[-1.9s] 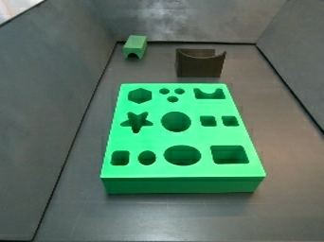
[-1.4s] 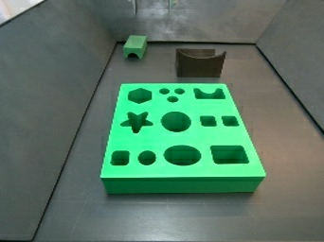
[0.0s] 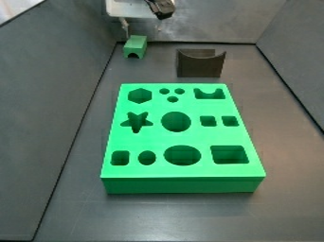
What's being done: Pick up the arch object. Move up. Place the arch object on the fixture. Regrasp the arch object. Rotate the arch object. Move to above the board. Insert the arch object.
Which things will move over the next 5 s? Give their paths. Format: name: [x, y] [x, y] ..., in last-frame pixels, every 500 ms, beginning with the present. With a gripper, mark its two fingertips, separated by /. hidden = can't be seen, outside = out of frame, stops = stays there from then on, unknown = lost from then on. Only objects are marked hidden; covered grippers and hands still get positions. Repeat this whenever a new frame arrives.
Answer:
green arch block: [135, 47] [135, 47] [135, 47] [133, 47] [132, 48] [133, 46] [131, 33] [129, 17] [128, 0] [140, 1] [152, 3]
gripper: [155, 39]/[131, 38] [148, 38]/[125, 36] [148, 48]/[125, 47] [141, 49]/[131, 49] [140, 50]/[130, 49] [141, 48]/[131, 47] [140, 35]/[129, 35] [140, 20]/[129, 20] outside outside [159, 5]/[145, 5]

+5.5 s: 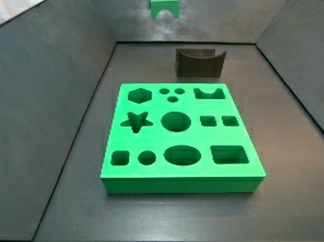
green arch block: [165, 4] [178, 0] [190, 0] [201, 0] [203, 20] [202, 44] [201, 52] stops
gripper: [172, 8]/[157, 9] [184, 5]/[170, 6] [197, 3]/[182, 4] [210, 3]/[195, 3] [206, 34]/[193, 33] [205, 58]/[192, 58] [206, 61]/[193, 61] [216, 51]/[188, 50] [221, 27]/[190, 27] [228, 10]/[193, 8] [232, 2]/outside

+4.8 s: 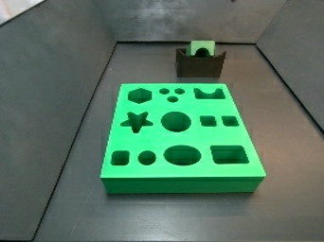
green arch block: [200, 54] [200, 54] [200, 54] [200, 54] [200, 54] [200, 54] [200, 54] [200, 54] [200, 53] [194, 45] [178, 17]
gripper: [233, 1]/outside [231, 2]/outside [229, 0]/outside outside outside outside [220, 13]/[186, 12] [216, 37]/[185, 37] [213, 54]/[184, 54] [199, 44]/[186, 44] [186, 21]/[171, 21]

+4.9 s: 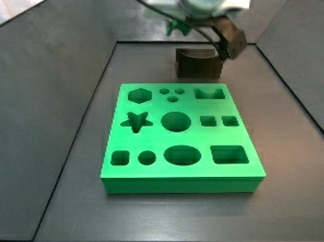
green arch block: [181, 21] [167, 2] hidden [154, 0] [151, 0] [146, 0] [143, 0] stops
gripper: [188, 26]/[174, 26] [173, 0]/[158, 0] outside outside outside outside outside outside outside outside outside

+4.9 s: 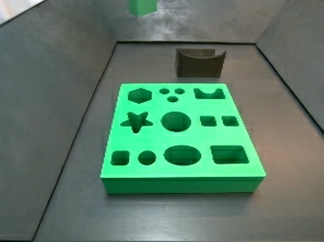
green arch block: [142, 0] [142, 0] [141, 0] [141, 12] [141, 31] [142, 42] [143, 54] stops
gripper: outside outside outside outside [136, 30]/[150, 30] [137, 51]/[151, 51] [138, 52]/[151, 52] [130, 45]/[161, 45] [127, 26]/[160, 25] [127, 29]/[158, 25] [130, 31]/[155, 23]

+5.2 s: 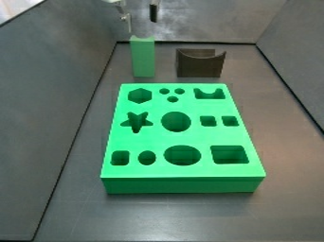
green arch block: [143, 56] [143, 56] [143, 56] [143, 56] [143, 56] [143, 56] [143, 56] [142, 56] [141, 56] [145, 43] [149, 31]
gripper: [132, 32]/[153, 23] [137, 33]/[149, 22] [143, 33]/[143, 22] [149, 32]/[138, 22] [154, 31]/[133, 23] [157, 30]/[129, 25] [159, 28]/[127, 26] [158, 33]/[126, 33] [158, 50]/[128, 49] [154, 44]/[140, 45] [160, 18]/[146, 19]

